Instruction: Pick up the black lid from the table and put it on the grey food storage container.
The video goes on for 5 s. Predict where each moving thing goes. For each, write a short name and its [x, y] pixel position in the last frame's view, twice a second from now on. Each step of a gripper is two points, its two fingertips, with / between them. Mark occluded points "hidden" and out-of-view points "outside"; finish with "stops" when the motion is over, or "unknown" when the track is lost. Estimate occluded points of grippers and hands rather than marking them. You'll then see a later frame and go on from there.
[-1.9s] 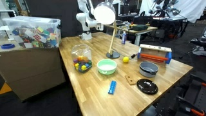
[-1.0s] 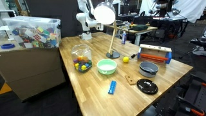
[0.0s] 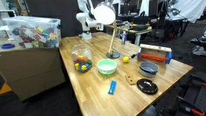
gripper: [160, 26]/[154, 29] [156, 49]/[147, 54] [157, 52]/[147, 58] [152, 54]/[142, 59] [152, 64]/[144, 70] [152, 64]/[143, 70] [150, 73]/[143, 80] [152, 78]/[145, 84] [152, 79]/[145, 85] [152, 79]/[146, 86] [150, 81]/[144, 87]

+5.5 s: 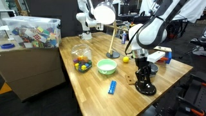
black round lid: [145, 87] [145, 83] [145, 78] [145, 73] [145, 64] [149, 64] [149, 65] [148, 66] [148, 67] [148, 66] [150, 64]
gripper: [148, 81]/[144, 85] [148, 83]/[146, 85] [147, 78]/[145, 81] [147, 69]/[144, 71] [147, 60]/[144, 61] [151, 59]/[147, 60] [152, 63]/[148, 64] [151, 62]/[146, 63] [150, 63]/[146, 64] [150, 63]/[146, 63] [152, 61]/[148, 61]

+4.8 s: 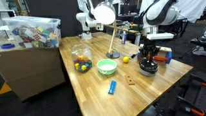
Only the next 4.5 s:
gripper: [151, 62]/[147, 62] [154, 60]/[149, 60] [154, 60]/[150, 60] [153, 62]/[149, 62] [151, 62]/[147, 62] [151, 62]/[147, 62] [152, 62]/[147, 62] [152, 62]/[148, 62] [155, 62]/[148, 62] [158, 60]/[147, 60]

